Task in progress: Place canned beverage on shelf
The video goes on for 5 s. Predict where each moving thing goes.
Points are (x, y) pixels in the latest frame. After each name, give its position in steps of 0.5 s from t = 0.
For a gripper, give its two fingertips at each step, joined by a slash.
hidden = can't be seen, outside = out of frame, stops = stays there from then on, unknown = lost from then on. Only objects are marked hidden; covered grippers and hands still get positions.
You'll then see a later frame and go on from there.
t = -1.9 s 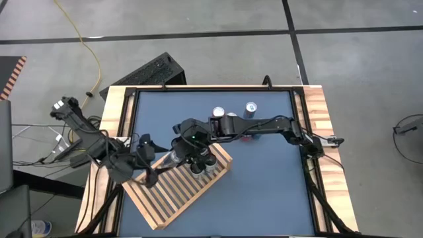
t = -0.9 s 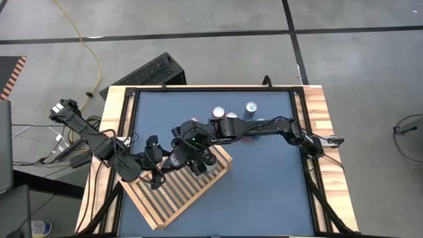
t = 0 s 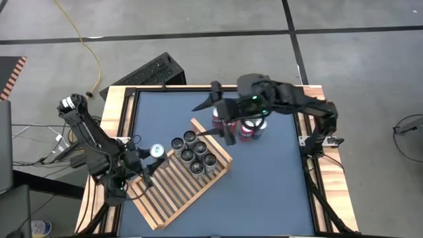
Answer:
slim silver and blue can: (159, 155) (160, 153) (157, 157) (159, 159) (163, 159) (165, 159) (167, 159) (169, 159) (170, 158) (168, 160) (167, 161)
robot's left gripper: (161, 151)/(165, 160) (161, 149)/(165, 158) (156, 152)/(156, 163) (162, 154)/(161, 165) (166, 153)/(166, 163) (168, 156)/(167, 166) (170, 154)/(169, 163) stops

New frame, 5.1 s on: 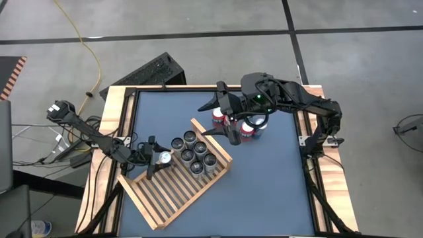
slim silver and blue can: (258, 129) (258, 129) (258, 129) (258, 129) (258, 129) (258, 129) (257, 128) (255, 124) (250, 113) (237, 102) (193, 132)
slim silver and blue can: hidden hidden (249, 112) (249, 112) (249, 112) (249, 112) (249, 112) (249, 113) (245, 110) (238, 109) (233, 104)
robot's left gripper: (171, 152)/(171, 165) (170, 149)/(169, 162) (167, 143)/(164, 156) (152, 121)/(148, 134) (149, 114)/(148, 127) (150, 114)/(148, 126) stops
robot's right gripper: (202, 132)/(199, 112) (202, 132)/(199, 112) (235, 109)/(239, 94) (263, 109)/(271, 97) (259, 126)/(263, 114) (257, 128)/(260, 116) (256, 130)/(259, 119) (259, 128)/(261, 122) (259, 114)/(262, 107) (242, 100)/(245, 92) (199, 134)/(198, 123)

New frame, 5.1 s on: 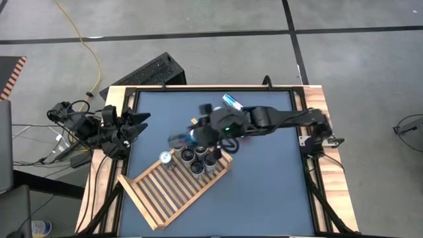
slim silver and blue can: (182, 139) (176, 163) (178, 177) (180, 176) (183, 177) (186, 179) (188, 181) hidden hidden hidden (190, 182)
robot's left gripper: (150, 114)/(148, 124) (151, 115)/(149, 125) (153, 117)/(152, 128) (154, 119)/(153, 129) (155, 121)/(154, 131) (155, 121)/(155, 131) (155, 122)/(155, 131) (156, 123)/(154, 134) (156, 123)/(155, 134) (157, 126)/(156, 137) (174, 146)/(175, 160)
robot's right gripper: (191, 139)/(189, 129) (184, 165)/(178, 156) (183, 174)/(177, 167) (184, 181)/(177, 175) (191, 186)/(184, 181) (199, 189)/(191, 186) (199, 189)/(191, 185) (196, 187)/(185, 181) (194, 185)/(183, 179) (192, 184)/(182, 175) (215, 148)/(212, 131)

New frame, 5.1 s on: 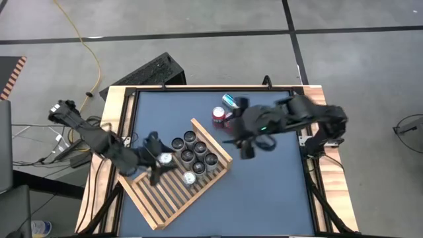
slim silver and blue can: (190, 182) (190, 182) (190, 182) (189, 182) (189, 182) (190, 181) (189, 181) (190, 182) (188, 181) (181, 179) (177, 177)
robot's left gripper: (178, 153)/(179, 167) (196, 179)/(201, 193) (191, 176)/(199, 188) (186, 175)/(194, 186) (189, 173)/(197, 184) (188, 172)/(196, 186) (188, 170)/(197, 184) (190, 172)/(198, 184) (191, 175)/(197, 184) (182, 172)/(189, 179) (174, 168)/(182, 175)
robot's right gripper: (224, 140)/(222, 123) (269, 121)/(268, 103) (289, 120)/(287, 102) (286, 125)/(283, 107) stops

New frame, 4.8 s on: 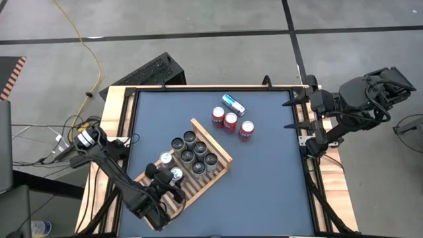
robot's left gripper: (177, 169)/(185, 176) (173, 167)/(181, 174) (174, 165)/(182, 171) (175, 167)/(184, 173) (171, 166)/(180, 172) (170, 165)/(179, 171) (170, 163)/(179, 169) (170, 163)/(179, 168) (171, 165)/(181, 170) (170, 165)/(181, 173) (165, 163)/(177, 171)

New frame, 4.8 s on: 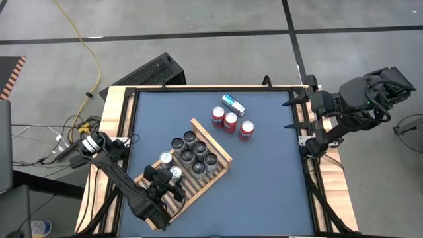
slim silver and blue can: (233, 104) (233, 104) (233, 104) (233, 104) (233, 106) (232, 106) (235, 103) (235, 104) (235, 91) (235, 77) (241, 98)
robot's left gripper: (169, 165)/(181, 173) (165, 165)/(177, 173) (176, 164)/(187, 176) (179, 158)/(190, 171) (180, 154)/(192, 166) (180, 153)/(192, 165) (181, 150)/(193, 163) (181, 151)/(192, 164) (181, 149)/(193, 162) (177, 138)/(190, 150) (190, 141)/(198, 159)
robot's right gripper: (285, 125)/(282, 107) (280, 119)/(280, 102) (246, 111)/(249, 97) (234, 102)/(239, 94) (235, 112)/(239, 104) (237, 107)/(237, 106) (237, 98)/(238, 97) (234, 112)/(240, 104) (238, 110)/(241, 106) (237, 89)/(241, 83) (238, 107)/(242, 100)

